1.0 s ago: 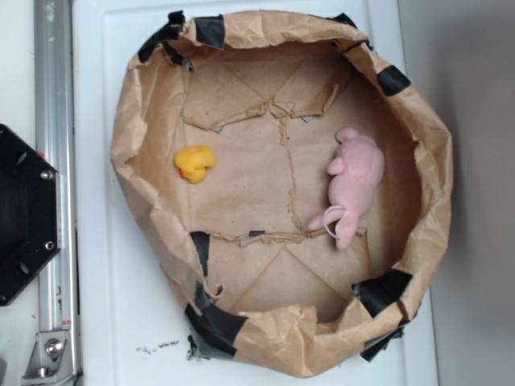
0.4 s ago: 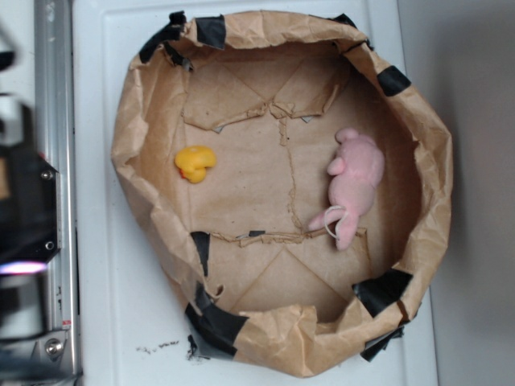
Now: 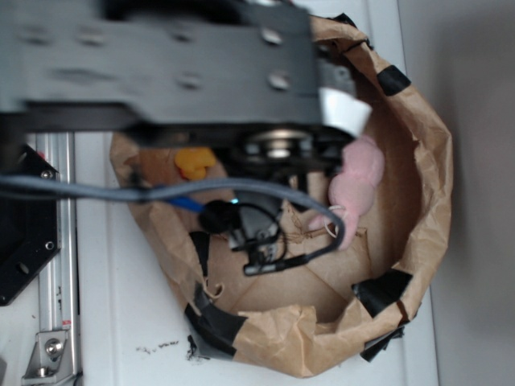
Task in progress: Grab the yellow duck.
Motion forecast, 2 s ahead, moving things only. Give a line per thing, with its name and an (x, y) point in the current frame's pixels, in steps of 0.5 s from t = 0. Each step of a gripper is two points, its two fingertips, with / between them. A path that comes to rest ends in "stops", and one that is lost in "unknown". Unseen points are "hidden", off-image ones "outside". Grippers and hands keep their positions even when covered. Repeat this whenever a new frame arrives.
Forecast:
black robot gripper: (232, 182)/(299, 198) (178, 166)/(235, 178) (182, 152)/(224, 162) (190, 142)/(226, 150) (199, 131)/(228, 139)

